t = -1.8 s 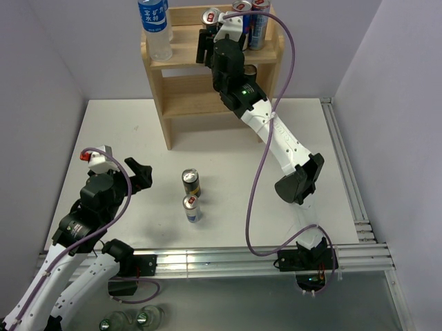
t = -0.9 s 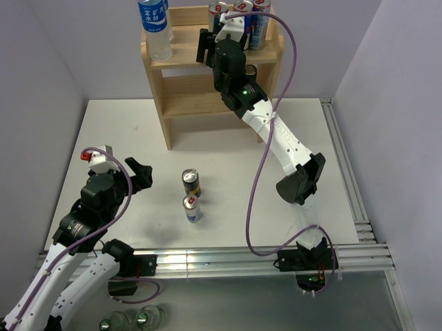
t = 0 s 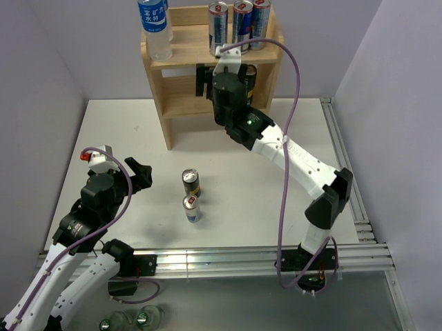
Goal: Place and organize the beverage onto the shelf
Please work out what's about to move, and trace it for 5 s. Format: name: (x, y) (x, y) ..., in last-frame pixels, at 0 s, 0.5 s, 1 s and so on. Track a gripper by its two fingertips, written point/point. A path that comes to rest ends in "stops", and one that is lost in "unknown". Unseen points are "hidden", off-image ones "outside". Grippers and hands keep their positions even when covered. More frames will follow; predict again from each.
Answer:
silver and blue Red Bull can: (191, 208) (191, 208) (191, 208) (191, 208) (191, 208) hidden (200, 117) (204, 68) (206, 50) stops
robot's right gripper: (202, 75)/(229, 75) (213, 151)/(242, 147) (193, 224)/(216, 213) (184, 232)/(207, 221) (180, 217)/(203, 210) (185, 207)/(200, 204) (179, 165)/(196, 161) (194, 45)/(216, 45) (191, 50)/(210, 48) stops

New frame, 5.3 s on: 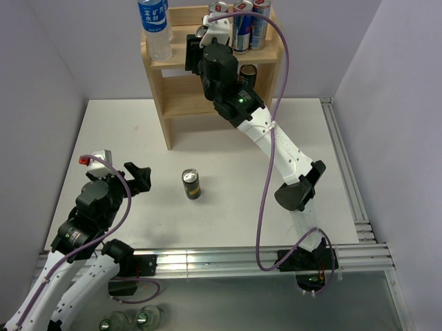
silver and blue Red Bull can: (207, 48) (204, 46) (201, 40) (198, 34) (196, 32) (194, 32) (186, 34) stops
robot's right gripper: (189, 48)/(208, 48) (188, 47)/(207, 47) (186, 44)/(204, 45) (184, 42)/(202, 44) (180, 41)/(198, 43) (180, 43)/(198, 45) (175, 51)/(196, 52) (170, 55)/(196, 56) (168, 59)/(197, 60) (174, 82)/(202, 82) (190, 130)/(214, 125)

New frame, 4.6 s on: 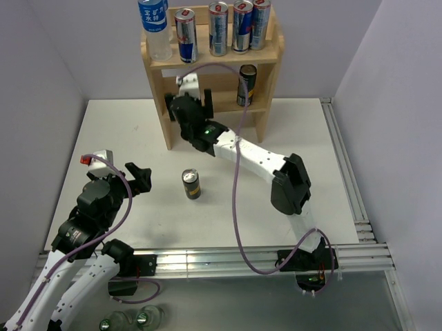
black can with yellow band: (191, 184) (191, 184) (191, 184) (191, 184) (191, 184) (191, 184) hidden hidden (211, 94) (218, 94) (224, 93)
robot's left gripper: (124, 173)/(149, 169) (127, 173)/(151, 169) (150, 169)/(172, 167) (180, 180)/(201, 182) (180, 187)/(203, 186) (183, 188)/(204, 185) (190, 181)/(204, 180) (203, 150)/(218, 152) (209, 101)/(224, 103) (217, 98)/(232, 101) (222, 95)/(236, 98)
robot's right gripper: (179, 105)/(204, 102) (192, 130)/(217, 125) (210, 151)/(237, 146) (229, 165)/(257, 160) (239, 169)/(266, 165) (243, 173)/(270, 170) (244, 174)/(271, 170) (243, 173)/(270, 168) (248, 166)/(275, 164) (251, 167)/(278, 164) (257, 167)/(283, 165)

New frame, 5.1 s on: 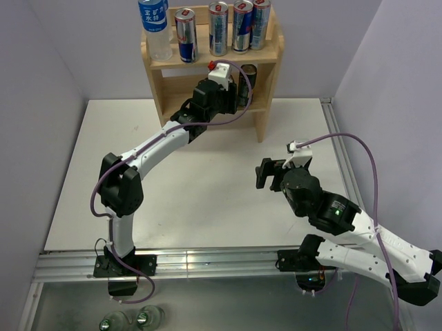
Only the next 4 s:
robot's left gripper: (222, 95)/(236, 98) (219, 94)/(238, 98) (218, 90)/(239, 94) (216, 93)/(237, 97) (209, 105)/(230, 108) (193, 107)/(216, 111) (140, 105)/(166, 106) (140, 111)/(167, 112) (140, 111)/(166, 112)
robot's right gripper: (257, 167)/(283, 165) (257, 167)/(283, 165) (258, 168)/(284, 166) (258, 168)/(284, 167) (257, 169)/(283, 168) (240, 132)/(269, 127) (266, 122)/(293, 118) (268, 125)/(295, 121) (271, 126)/(298, 123)

